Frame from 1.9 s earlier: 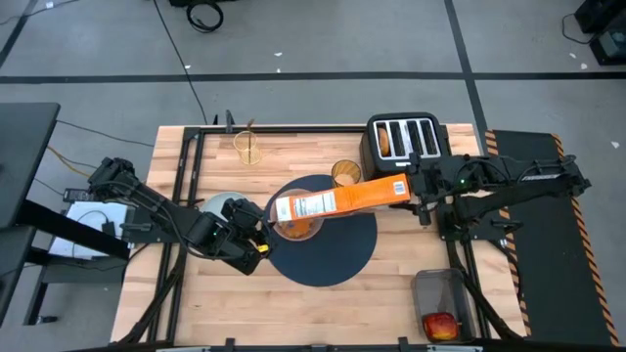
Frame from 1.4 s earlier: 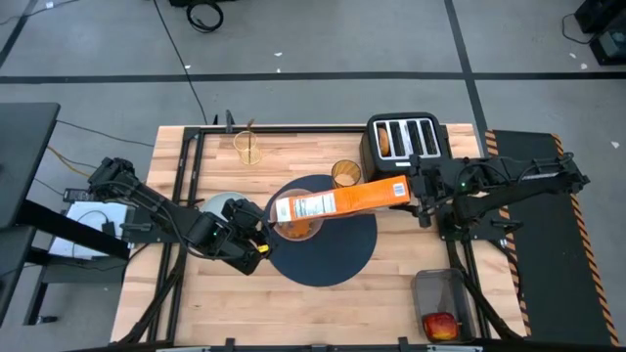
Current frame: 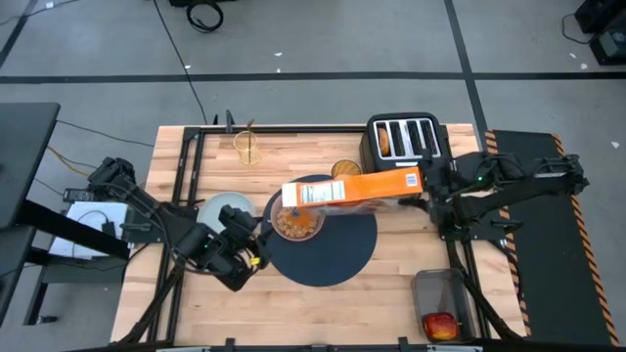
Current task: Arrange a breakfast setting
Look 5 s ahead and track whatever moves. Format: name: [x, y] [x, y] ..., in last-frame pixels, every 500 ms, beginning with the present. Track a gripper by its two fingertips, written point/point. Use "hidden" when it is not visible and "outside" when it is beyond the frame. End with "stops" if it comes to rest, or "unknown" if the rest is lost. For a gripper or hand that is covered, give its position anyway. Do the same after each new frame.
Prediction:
orange cereal box: [354, 192] [360, 196] [365, 199] [365, 198] [364, 192] [380, 174] [424, 153] [442, 147] [435, 146] [442, 143] [391, 101]
left gripper: [274, 230]/[262, 217] [283, 241]/[275, 227] [285, 244]/[280, 231] [284, 237]/[279, 224] [301, 235]/[293, 217] [331, 224]/[323, 201] [365, 204]/[358, 179] [394, 190]/[385, 164] [410, 184]/[398, 161] [410, 175]/[403, 163] [367, 140]/[352, 130]
right gripper: [398, 201]/[397, 184] [402, 206]/[403, 188] [404, 210]/[407, 192] [404, 209]/[408, 192] [404, 208]/[411, 192] [418, 201]/[421, 186] [443, 194]/[439, 180] [451, 192]/[446, 178] [445, 193]/[441, 178] [438, 194]/[437, 176] [427, 198]/[430, 175]

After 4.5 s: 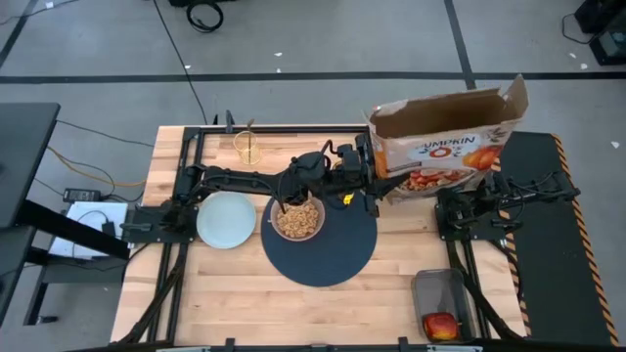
orange cereal box: [442, 143] [391, 101] [341, 59] [290, 53] [240, 55] [207, 63] [199, 77] [194, 102] [194, 118] [193, 121] [193, 123]
left gripper: [410, 175]/[403, 163] [367, 140]/[352, 130] [324, 106]/[302, 97] [281, 98]/[260, 92] [239, 98]/[222, 94] [213, 104]/[198, 103] [210, 119]/[197, 121] [208, 137]/[195, 140] [209, 152]/[195, 154] stops
right gripper: [438, 194]/[437, 176] [427, 198]/[430, 175] [416, 202]/[423, 173] [411, 204]/[419, 173] [409, 206]/[415, 174] [406, 206]/[411, 174] [404, 206]/[408, 175] [405, 216]/[394, 186] [405, 224]/[390, 196] [399, 227]/[386, 199] [397, 228]/[384, 200]

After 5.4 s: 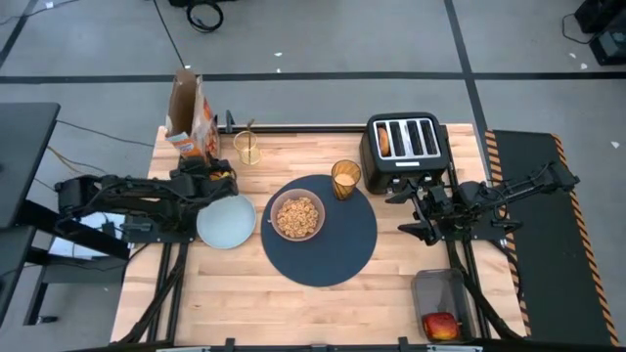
left gripper: [212, 154]/[182, 158] [215, 156]/[181, 154] [213, 158]/[181, 158] [211, 160]/[180, 162] [217, 173]/[194, 176] [254, 209]/[247, 198] [263, 219]/[260, 208] [270, 224]/[269, 214] [272, 223]/[272, 216] stops

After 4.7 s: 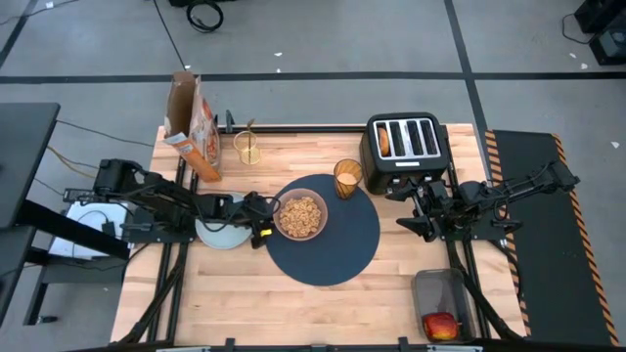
pink bowl: [300, 215] [300, 215] [302, 214] [302, 214] [302, 214] [302, 214] [302, 214] [302, 214] [302, 214] [302, 214] [313, 219]
left gripper: [273, 222]/[272, 219] [273, 222]/[272, 219] [275, 221]/[274, 218] [274, 224]/[273, 221] [292, 210]/[291, 206] [300, 205]/[299, 201] [301, 208]/[299, 198] [290, 217]/[287, 205] [267, 224]/[264, 211] [275, 219]/[272, 207] [286, 220]/[284, 209]
right gripper: [396, 221]/[384, 197] [396, 221]/[384, 197] [396, 221]/[384, 197] [396, 221]/[384, 197] [396, 221]/[384, 197] [396, 221]/[384, 197] [396, 221]/[384, 197] [396, 221]/[384, 197] [376, 215]/[375, 184] [365, 217]/[365, 187] [360, 236]/[359, 207]

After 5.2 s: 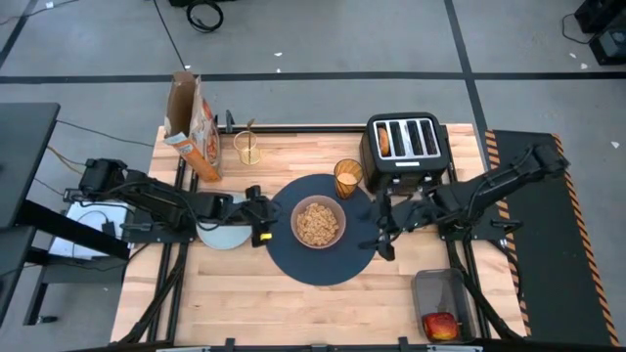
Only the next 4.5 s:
light blue plate: [226, 220] [226, 220] [226, 220] [230, 224] [238, 231] [259, 244] [280, 257] stops
left gripper: [291, 221]/[289, 211] [297, 221]/[295, 213] [275, 231]/[272, 220] [256, 241]/[252, 231] [253, 247]/[249, 241] [258, 261]/[254, 256] [266, 275]/[261, 271] [267, 277]/[260, 271] [266, 276]/[258, 268] [264, 276]/[257, 264]
right gripper: [358, 245]/[357, 217] [350, 256]/[363, 223] [349, 257]/[362, 222] [349, 258]/[358, 222] [350, 261]/[356, 223] [350, 261]/[356, 222] [350, 260]/[356, 222] [356, 254]/[360, 221] [359, 233]/[361, 203] [360, 209]/[360, 180]

